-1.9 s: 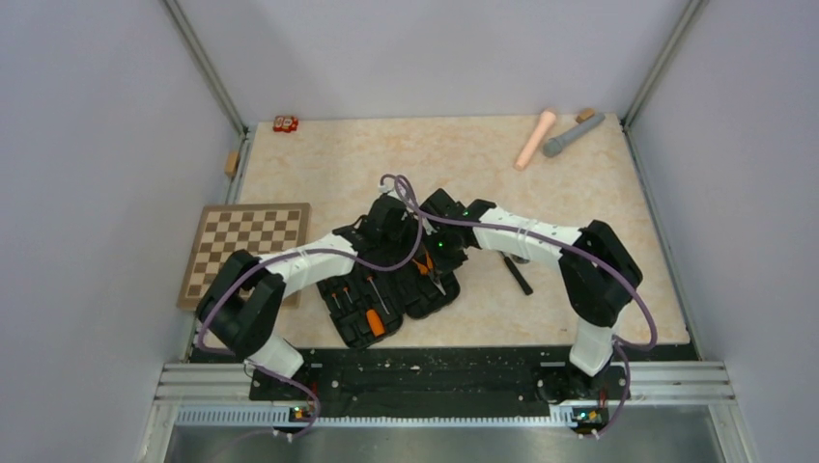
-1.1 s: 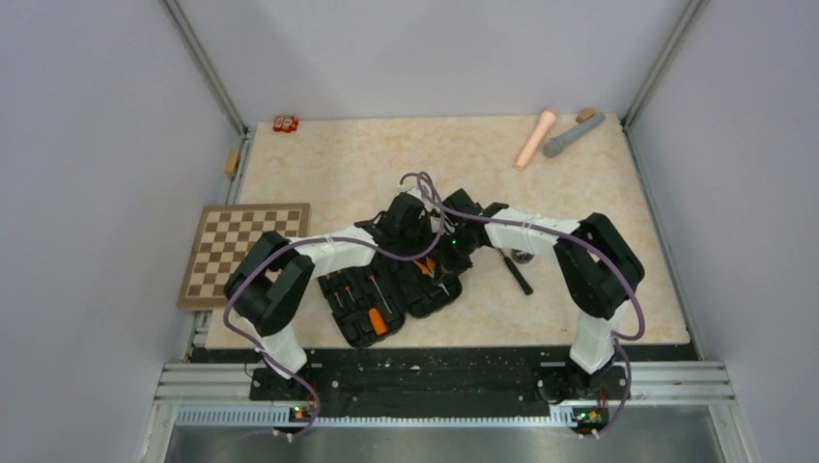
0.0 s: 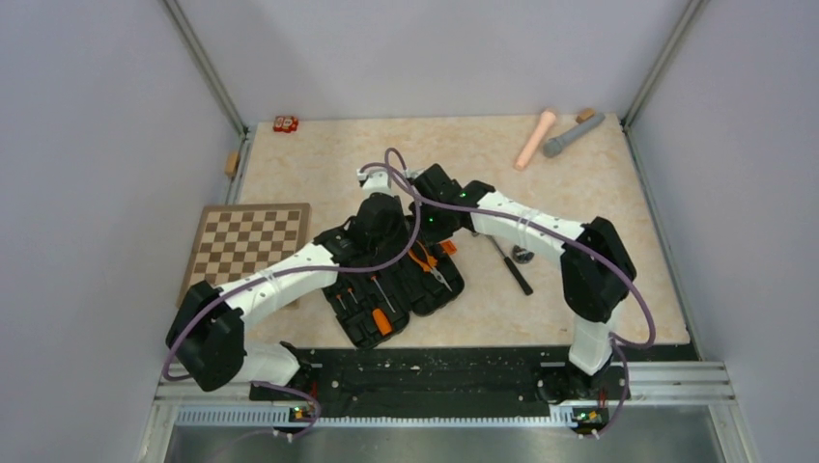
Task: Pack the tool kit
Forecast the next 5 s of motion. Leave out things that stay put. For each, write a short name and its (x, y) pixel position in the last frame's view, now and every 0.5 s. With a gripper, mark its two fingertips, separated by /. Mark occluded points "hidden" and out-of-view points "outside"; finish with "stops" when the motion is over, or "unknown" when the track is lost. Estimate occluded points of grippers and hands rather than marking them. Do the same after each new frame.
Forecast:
left gripper: (398, 235)/(409, 233) (396, 241)/(406, 237) (401, 243)/(411, 239) (391, 240)/(402, 236) (382, 230)/(394, 225) (412, 249)/(420, 244) (419, 253)/(427, 248) (401, 221)/(416, 218) (274, 187)/(329, 174) (273, 197)/(334, 191) (270, 194)/(330, 188)
right gripper: (421, 240)/(429, 243) (425, 248)/(433, 250) (429, 245)/(437, 246) (433, 242)/(441, 244) (433, 242)/(440, 243) (465, 226)/(485, 224) (490, 234)/(515, 232) (494, 237)/(521, 235) (489, 242)/(507, 239) (489, 240)/(500, 237) (485, 238)/(494, 235)

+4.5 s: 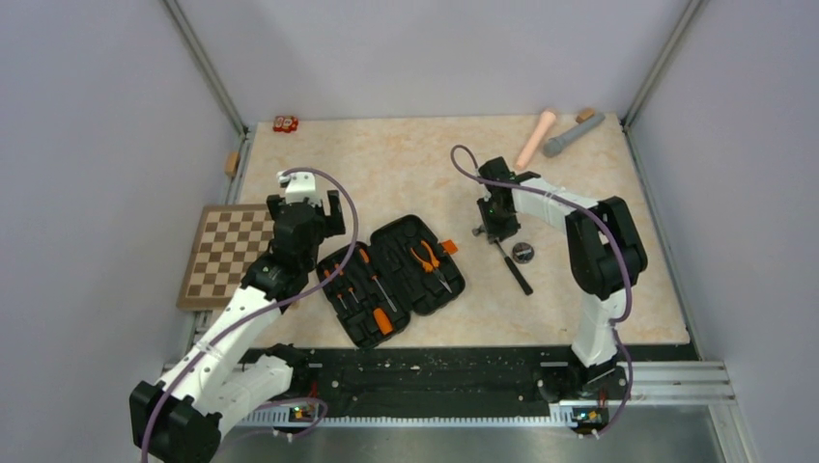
claw hammer with black handle: (507, 258) (497, 258) (465, 225) (431, 215) (413, 219) (408, 221) (406, 223) (403, 226) (394, 231) (393, 231) (384, 218)
left gripper: (273, 197)/(334, 191) (270, 194)/(330, 188) (300, 202)/(350, 192) (357, 222)/(380, 202) (398, 238)/(411, 227) (404, 241)/(415, 235) (401, 240)/(411, 236) (398, 239)/(406, 237) (392, 242)/(401, 239) (389, 242)/(398, 239) (372, 231)/(380, 232)
right gripper: (489, 240)/(500, 237) (485, 238)/(494, 235) (457, 203)/(465, 201) (425, 195)/(432, 191) (407, 199)/(415, 195) (406, 200)/(418, 202) (408, 200)/(427, 211) (409, 201)/(434, 220) (413, 212)/(437, 227) (420, 218)/(442, 231) (445, 196)/(469, 214)

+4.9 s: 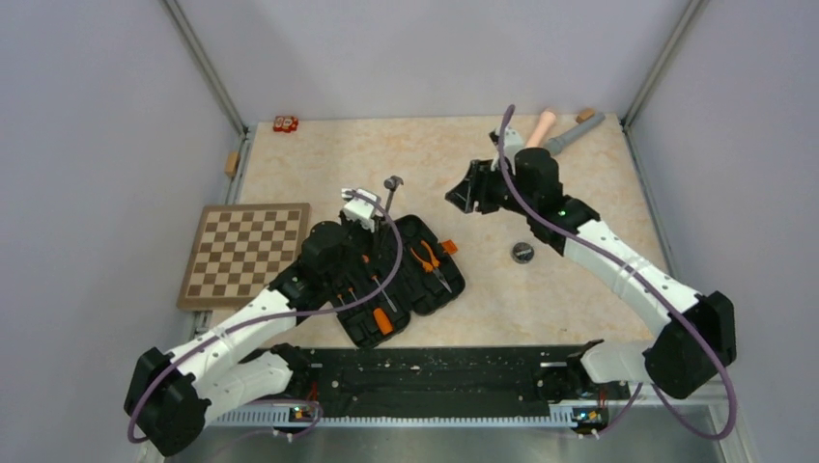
claw hammer with black handle: (383, 217) (391, 220) (404, 238) (411, 250) (407, 250) (415, 256) (419, 263) (416, 269) stops
left gripper: (372, 231)/(381, 231) (370, 228)/(377, 234) (382, 236)/(383, 244) (388, 240)/(385, 249) (367, 234)/(376, 255) (344, 206)/(370, 232) (308, 189)/(359, 211) (293, 187)/(353, 207) (294, 188)/(354, 208) (316, 193)/(362, 203) (342, 198)/(371, 198)
right gripper: (445, 196)/(468, 214) (444, 196)/(472, 215) (430, 222)/(455, 230) (422, 249)/(440, 248) (423, 257)/(434, 253) (432, 270)/(441, 266) (429, 281)/(438, 277) (422, 287)/(431, 283) stops

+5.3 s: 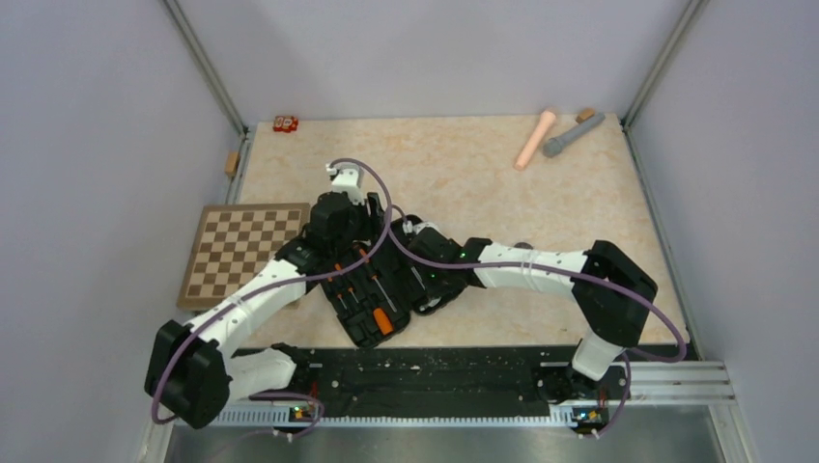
left gripper: (356, 201)/(376, 194) (379, 210)/(390, 203) (385, 217)/(395, 211) (391, 228)/(400, 223) (394, 231)/(402, 226) (393, 231)/(401, 226) (391, 233)/(399, 228) (388, 235)/(396, 230) (385, 237)/(393, 232) (379, 224)/(389, 218) (339, 191)/(366, 182)
right gripper: (429, 289)/(436, 285) (431, 286)/(439, 283) (434, 284)/(441, 281) (438, 284)/(445, 281) (438, 283)/(446, 280) (435, 278)/(443, 275) (430, 277)/(438, 274) (424, 278)/(433, 276) (422, 279)/(431, 276) (424, 273)/(433, 271) (449, 257)/(471, 256)

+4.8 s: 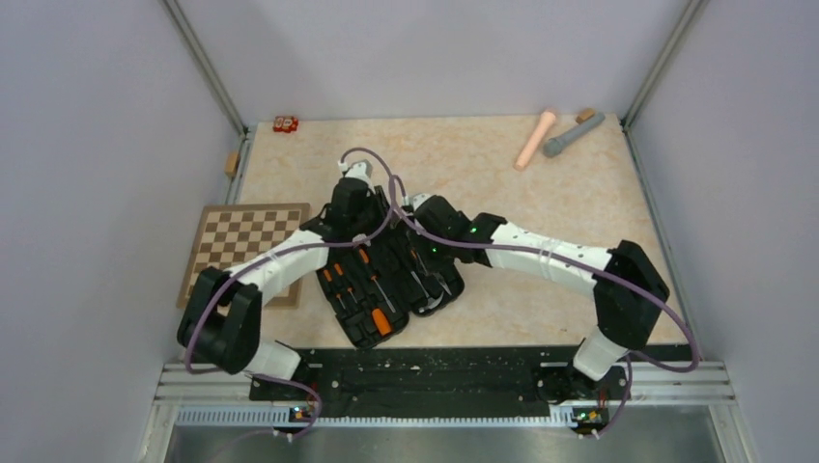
round black tape measure: hidden (522, 253) (521, 252) (520, 250) (488, 235) (431, 213) (420, 220) (412, 227) stops
left gripper: (370, 197)/(383, 189) (275, 179)/(332, 168) (268, 187)/(328, 178) (262, 195)/(325, 189) (258, 200)/(322, 196) stops
right gripper: (429, 262)/(438, 261) (490, 247)/(539, 246) (497, 249)/(537, 247) (504, 251)/(533, 248) (478, 238)/(499, 235) (421, 217)/(442, 212) (405, 228)/(434, 219) (393, 236)/(428, 224) (403, 235)/(424, 227) (412, 234)/(420, 231) (412, 234)/(420, 231)

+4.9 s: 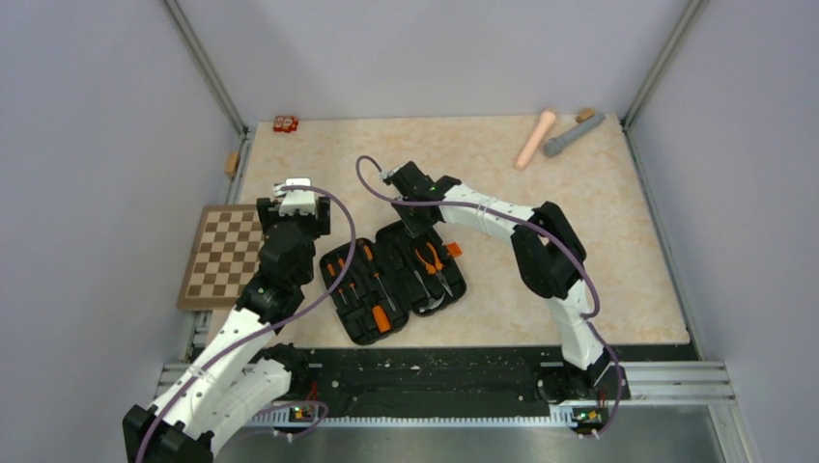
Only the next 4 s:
black zippered tool case: (393, 280) (393, 280) (393, 280) (393, 280) (395, 277) (407, 270) (422, 266) stops
left gripper: (261, 200)/(325, 197) (270, 197)/(330, 196) (296, 234)/(331, 229) (318, 260)/(335, 253) (328, 265)/(339, 256) (343, 239)/(356, 246) (387, 201)/(407, 236) (405, 186)/(432, 220) (407, 194)/(429, 229)
right gripper: (412, 234)/(420, 231) (412, 232)/(420, 229) (432, 233)/(448, 229) (446, 246)/(462, 241) (452, 263)/(460, 259) (453, 266)/(461, 262) (452, 267)/(461, 263) (469, 245)/(503, 244) (463, 239)/(501, 244)

